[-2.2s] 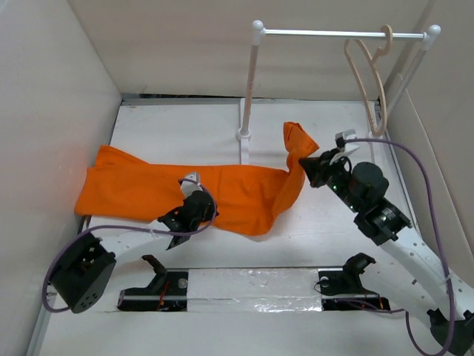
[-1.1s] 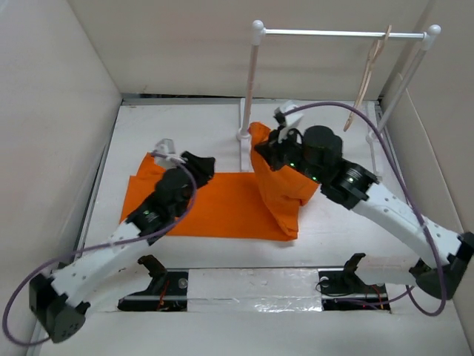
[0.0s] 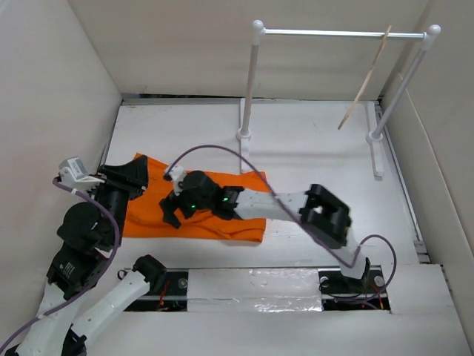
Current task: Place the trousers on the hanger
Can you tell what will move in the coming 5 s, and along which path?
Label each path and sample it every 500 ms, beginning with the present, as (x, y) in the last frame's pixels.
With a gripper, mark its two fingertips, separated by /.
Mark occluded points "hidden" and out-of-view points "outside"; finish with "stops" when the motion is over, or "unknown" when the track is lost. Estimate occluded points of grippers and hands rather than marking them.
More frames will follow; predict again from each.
orange trousers: (187, 204) (187, 204) (187, 204) (187, 204) (188, 206) (193, 208) (197, 209) stops
robot's left gripper: (140, 159)/(147, 154) (211, 180)/(221, 178) (266, 168)/(276, 171) (268, 177)/(277, 181) (268, 182)/(269, 183) (261, 175)/(268, 179) (270, 184)/(277, 190) (277, 188)/(282, 193) (281, 190)/(287, 197) (279, 196)/(284, 200) (280, 192)/(282, 193)
robot's right gripper: (164, 216)/(179, 199) (245, 221)/(245, 221) (257, 232)/(260, 229) (260, 228)/(262, 226) (262, 229)/(262, 229) (268, 242)/(268, 242) (276, 236)/(276, 236) stops

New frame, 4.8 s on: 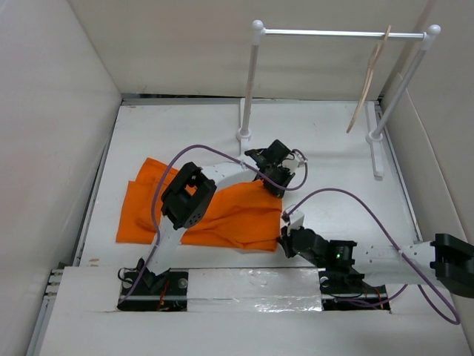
robot's left gripper: (281, 196)/(282, 197) (276, 180)/(278, 181) (274, 171)/(275, 171) (274, 172)/(278, 175) (274, 174)/(277, 175) (274, 174)/(276, 175) (275, 174)/(276, 175) (274, 174)/(276, 175) (274, 174)/(276, 175) (273, 169)/(274, 170) (272, 176)/(274, 176)
robot's right gripper: (277, 238)/(277, 238) (277, 249)/(277, 249) (282, 242)/(282, 242) (277, 219)/(283, 214) (274, 211)/(281, 206) (272, 213)/(277, 209) (271, 218)/(277, 213) (275, 209)/(275, 209) (277, 219)/(277, 219) (277, 236)/(277, 236) (276, 251)/(276, 251)

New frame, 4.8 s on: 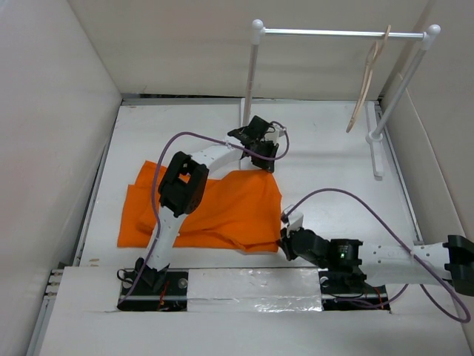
orange trousers: (199, 210) (202, 217) (202, 217) (202, 217) (205, 211) (206, 206) (207, 202) stops
robot's left gripper: (272, 170)/(273, 171) (270, 167)/(277, 171) (260, 140)/(266, 143) (237, 194)/(239, 194) (228, 199)/(230, 199) (219, 190)/(221, 189) (223, 172)/(225, 172) (224, 176)/(227, 176) stops
robot's right gripper: (276, 244)/(276, 244) (275, 261)/(276, 261) (279, 239)/(289, 232) (273, 209)/(288, 200) (275, 197)/(276, 197) (267, 180)/(285, 171) (321, 109)/(321, 109) (366, 96)/(389, 97) (355, 98)/(375, 97) (347, 95)/(368, 94) (341, 102)/(362, 100)

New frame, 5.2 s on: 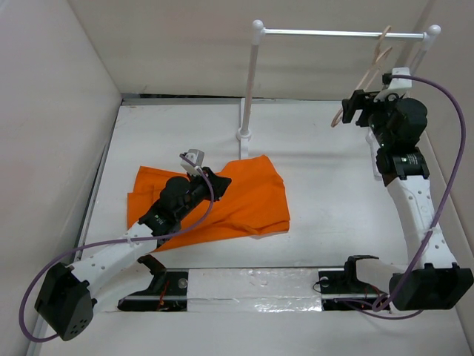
beige clothes hanger: (364, 82) (359, 80) (359, 76) (349, 98) (315, 144) (301, 160) (298, 160) (298, 160) (298, 161) (298, 162) (301, 168)
robot's left gripper: (228, 178)/(230, 179) (228, 178)/(230, 178) (227, 177)/(232, 178) (232, 177)/(241, 179) (284, 148)/(298, 152) (294, 145)/(308, 148) (295, 140)/(307, 142) (294, 143)/(309, 146) (298, 129)/(314, 132) (296, 132)/(310, 135) (297, 140)/(300, 140)
robot's right gripper: (345, 99)/(370, 97) (350, 101)/(364, 101) (363, 97)/(364, 97) (357, 119)/(358, 119) (319, 173)/(319, 173) (308, 181)/(308, 181) (305, 180)/(306, 180) (304, 181)/(305, 181) (306, 181)/(306, 181) (305, 183)/(306, 183) (302, 185)/(310, 183)

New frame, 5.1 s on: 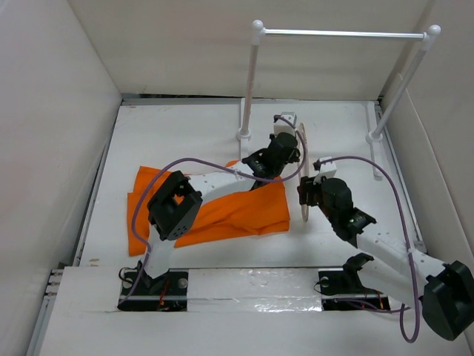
orange trousers: (207, 202) (207, 202) (207, 202) (207, 202) (220, 203) (238, 205) (241, 205) (245, 205) (248, 205) (256, 204) (249, 205)
beige clothes hanger: (302, 171) (297, 191) (290, 198) (286, 198) (278, 194) (268, 201) (267, 203) (264, 200) (261, 199) (256, 198) (252, 196)
robot's left gripper: (293, 146)/(295, 146) (283, 170)/(285, 170) (269, 182)/(271, 181) (264, 180)/(266, 180) (255, 178)/(257, 177) (246, 183)/(248, 183) (247, 186)/(249, 186) (241, 186)/(243, 186) (239, 179)/(241, 179) (232, 181)/(235, 180) (238, 175)/(241, 175)
robot's right gripper: (299, 186)/(312, 183) (307, 191)/(307, 191) (287, 203)/(293, 200) (277, 199)/(282, 197) (295, 190)/(295, 190) (315, 181)/(315, 181) (316, 178)/(316, 178) (332, 180)/(332, 180) (325, 191)/(325, 191) (340, 189)/(340, 189) (331, 182)/(352, 181)

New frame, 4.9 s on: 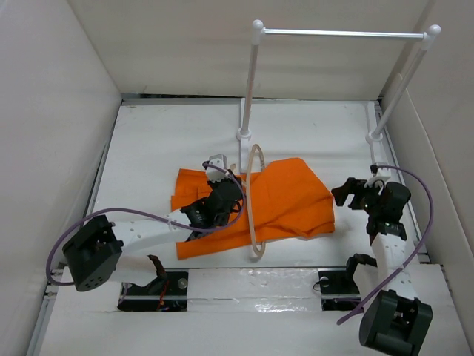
orange trousers: (251, 206) (241, 202) (244, 195) (256, 177) (259, 169) (263, 166) (282, 159) (305, 149) (328, 139) (341, 133) (342, 130)
beige clothes hanger: (253, 198) (250, 186) (257, 178) (274, 152) (286, 140) (294, 133) (313, 118) (334, 105) (354, 91) (366, 84) (372, 84)
robot's left gripper: (236, 178)/(239, 177) (244, 162)/(247, 162) (252, 153)/(255, 153) (278, 134)/(281, 135) (299, 106)/(313, 110) (289, 86)/(309, 90) (254, 113)/(271, 116) (231, 155)/(245, 158) (222, 164)/(236, 167) (223, 170)/(237, 173) (226, 172)/(240, 175)
robot's right gripper: (332, 188)/(350, 189) (291, 174)/(291, 174) (246, 193)/(256, 188) (256, 172)/(256, 172) (275, 161)/(275, 161) (287, 154)/(288, 154) (321, 118)/(322, 118) (339, 93)/(340, 93) (354, 86)/(355, 86) (368, 82)/(369, 83) (365, 80)/(373, 82)

